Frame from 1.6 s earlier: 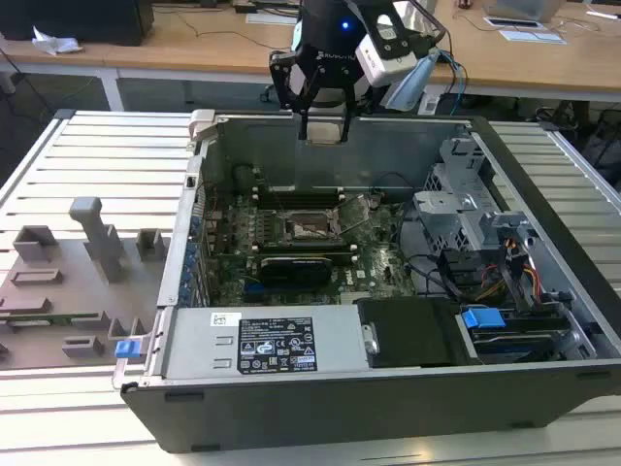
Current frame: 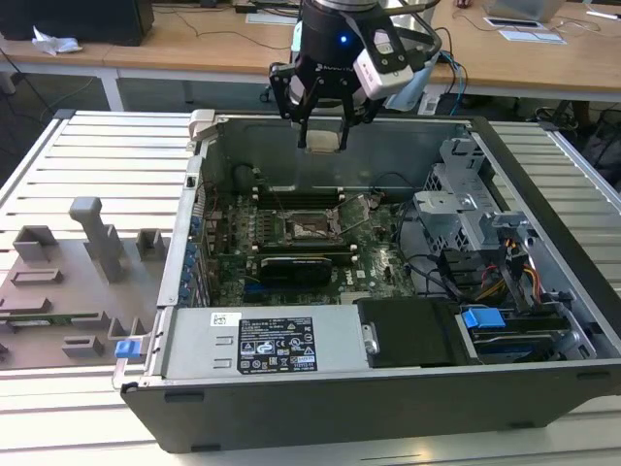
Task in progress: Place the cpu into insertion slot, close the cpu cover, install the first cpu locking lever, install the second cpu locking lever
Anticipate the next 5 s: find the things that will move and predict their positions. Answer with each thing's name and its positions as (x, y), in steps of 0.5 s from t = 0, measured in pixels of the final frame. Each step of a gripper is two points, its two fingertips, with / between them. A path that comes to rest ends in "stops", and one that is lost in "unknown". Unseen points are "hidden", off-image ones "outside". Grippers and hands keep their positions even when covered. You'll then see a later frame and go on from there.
silver square CPU: (322, 142) (322, 143) (322, 144) (322, 145) (322, 147) (321, 149) (321, 150) stops
gripper: (338, 148)/(305, 146) (338, 149)/(305, 148) (338, 150)/(305, 149) (338, 152)/(304, 151) (337, 153)/(304, 152) (337, 155)/(304, 153) (337, 156)/(304, 155) (337, 157)/(304, 156) stops

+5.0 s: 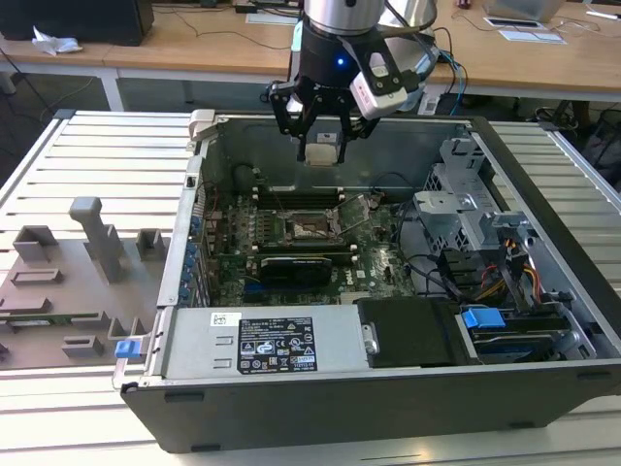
silver square CPU: (321, 154) (321, 156) (320, 157) (320, 157) (320, 159) (320, 160) (320, 161) (320, 163) (320, 165) stops
gripper: (336, 161)/(304, 160) (336, 162)/(304, 161) (336, 163)/(304, 161) (336, 164)/(304, 162) (336, 165)/(304, 163) (336, 166)/(304, 164) (335, 167)/(304, 166) (335, 169)/(303, 167) (335, 171)/(303, 169) stops

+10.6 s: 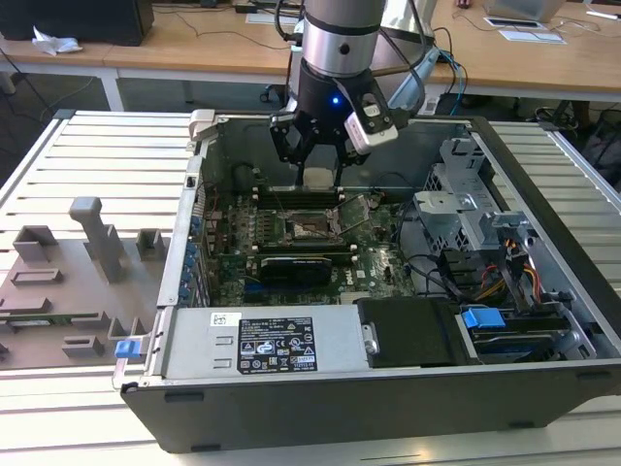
silver square CPU: (318, 179) (317, 182) (317, 185) (317, 187) (317, 188) (316, 190) (316, 192) (316, 194) stops
gripper: (333, 184)/(302, 183) (333, 187)/(302, 186) (332, 190)/(302, 189) (332, 192)/(302, 191) (332, 194)/(302, 193) (332, 195)/(302, 194) (332, 196)/(302, 196) (331, 198)/(302, 198) (331, 201)/(302, 200) stops

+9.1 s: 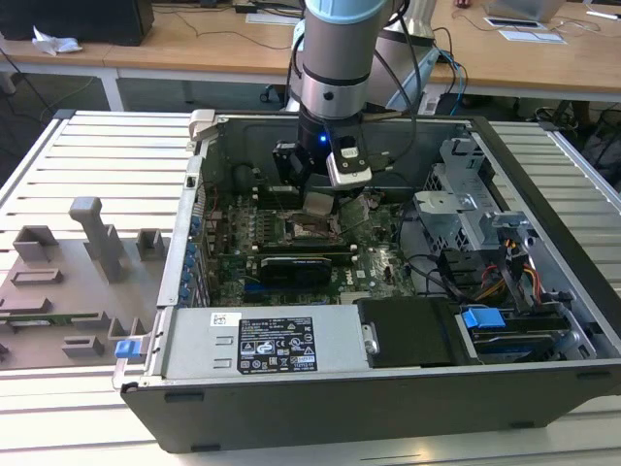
gripper: (332, 212)/(305, 205) (333, 213)/(306, 206) (333, 215)/(306, 206) (333, 216)/(307, 207) (333, 218)/(308, 207) (333, 219)/(309, 208) (333, 221)/(309, 208) (333, 222)/(310, 209) stops

